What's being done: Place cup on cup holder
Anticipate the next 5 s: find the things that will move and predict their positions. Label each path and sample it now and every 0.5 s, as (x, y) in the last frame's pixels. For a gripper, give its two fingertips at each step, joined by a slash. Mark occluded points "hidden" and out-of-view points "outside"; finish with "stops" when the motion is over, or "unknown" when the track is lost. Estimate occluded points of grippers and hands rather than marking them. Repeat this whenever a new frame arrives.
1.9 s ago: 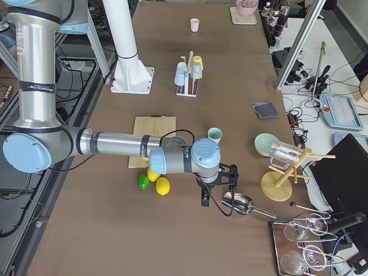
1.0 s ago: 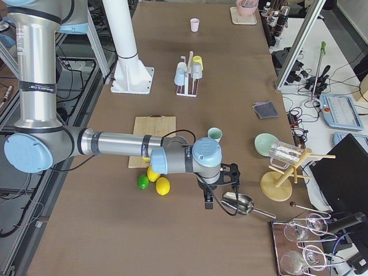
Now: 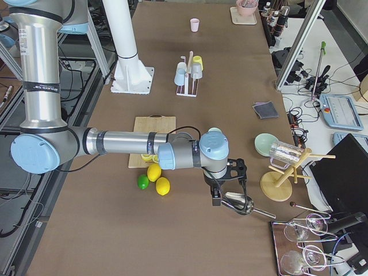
robot's left gripper: outside outside outside/(203, 3) (210, 5)/(205, 11) (215, 7)/(207, 14) (208, 17)/(199, 22) (204, 22)/(194, 26) (203, 23)/(193, 25) (199, 29)/(188, 29) stops
robot's right gripper: (215, 180)/(216, 202) (216, 179)/(218, 200) (216, 179)/(218, 200) (218, 175)/(221, 196) (218, 161)/(222, 180) (214, 145)/(220, 162) (214, 133)/(220, 147) (215, 127)/(222, 141) (212, 125)/(220, 138) (215, 119)/(225, 130) (223, 118)/(233, 128)

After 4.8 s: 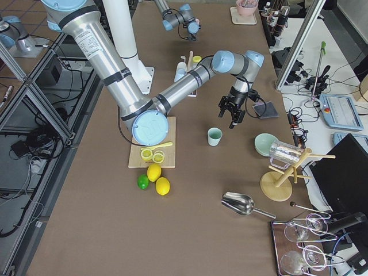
robot's left gripper: (196, 28)/(187, 27) (197, 27)/(187, 26) (199, 27)/(189, 26) (199, 27)/(189, 27) (198, 27)/(189, 26) (198, 26)/(189, 26) (198, 25)/(189, 25) (197, 25)/(189, 24) (198, 24)/(191, 24) (201, 20)/(194, 21) (208, 19)/(200, 20)
robot's right gripper: (220, 118)/(230, 128) (226, 119)/(236, 129) (226, 118)/(237, 127) (219, 118)/(230, 128) (217, 119)/(227, 129) (214, 120)/(226, 129) (213, 121)/(226, 130) (212, 123)/(225, 131) (210, 127)/(224, 134) (209, 129)/(223, 136) (208, 131)/(222, 138)

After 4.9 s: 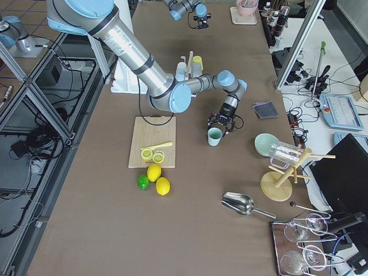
mint green cup: (214, 137) (214, 137) (214, 137) (214, 137) (215, 137) (215, 137) (219, 132) (224, 127) (228, 121) (233, 114) (238, 107)
pink cup: hidden hidden hidden (210, 1) (214, 6) (218, 11) (216, 13) (213, 16) (209, 18) (202, 24) (192, 31)
robot's left gripper: (207, 19)/(200, 20) (211, 17)/(203, 19) (213, 5)/(205, 9) (214, 2)/(206, 7) (216, 6)/(208, 11) (222, 13)/(215, 18) (224, 15)/(216, 20) (223, 14)/(215, 19) (218, 18)/(210, 23) (200, 28)/(191, 31) (190, 33)/(180, 35)
robot's right gripper: (208, 131)/(222, 137) (208, 133)/(222, 139) (207, 134)/(221, 141) (206, 134)/(220, 141) (207, 135)/(221, 141) (208, 136)/(220, 141) (209, 131)/(221, 135) (209, 126)/(221, 130) (220, 121)/(231, 126) (233, 111)/(243, 116) (235, 107)/(245, 112)

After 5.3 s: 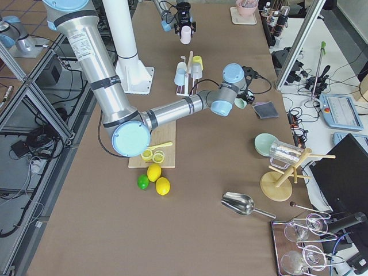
mint green cup: (241, 102) (235, 89) (230, 77) (223, 69) (215, 65) (207, 62) (204, 63) (200, 63) hidden hidden (197, 81)
pink cup: (186, 35) (183, 40) (180, 45) (180, 48) (182, 50) (183, 51) (183, 53) (183, 55) (183, 58) (182, 62) (183, 63)
robot's left gripper: (191, 38)/(181, 39) (189, 43)/(179, 44) (184, 51)/(174, 51) (186, 52)/(176, 52) (188, 54)/(178, 55) (189, 54)/(179, 55) (189, 55)/(179, 56) (189, 58)/(179, 59) (189, 59)/(179, 59) (190, 57)/(177, 57) (190, 55)/(176, 55)
robot's right gripper: (238, 97)/(248, 103) (236, 82)/(247, 86) (224, 74)/(233, 79) (215, 66)/(224, 71) (206, 65)/(215, 68) (202, 64)/(212, 66) (198, 63)/(208, 65) (195, 64)/(205, 66) (194, 66)/(203, 68) (193, 68)/(203, 70) (191, 68)/(204, 71)

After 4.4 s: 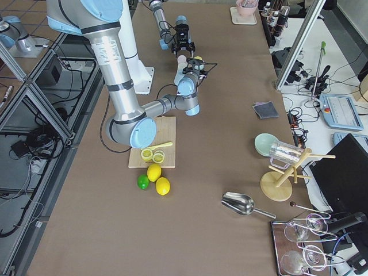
robot's left gripper: (190, 57)/(177, 58) (190, 55)/(176, 56) (190, 54)/(177, 54) (196, 47)/(184, 49) (203, 45)/(193, 49) (205, 32)/(198, 38) (203, 19)/(198, 25) (198, 1)/(197, 7) outside/(196, 0) outside outside
robot's right gripper: (193, 68)/(203, 70) (192, 68)/(203, 71) (190, 69)/(204, 72) (192, 77)/(207, 80) (194, 97)/(208, 106) (201, 121)/(211, 135) (210, 151)/(214, 168) (209, 174)/(206, 193) (206, 183)/(201, 203) (204, 187)/(197, 207) (204, 189)/(197, 209)

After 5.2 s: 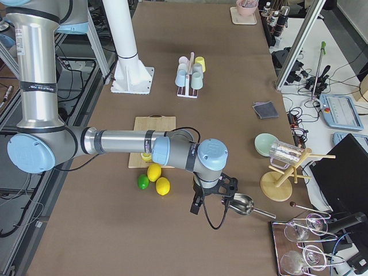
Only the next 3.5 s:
robot's right gripper: (204, 189)/(196, 209) (204, 189)/(196, 210) (203, 190)/(195, 211) (203, 192)/(194, 213) (202, 193)/(193, 214) stops

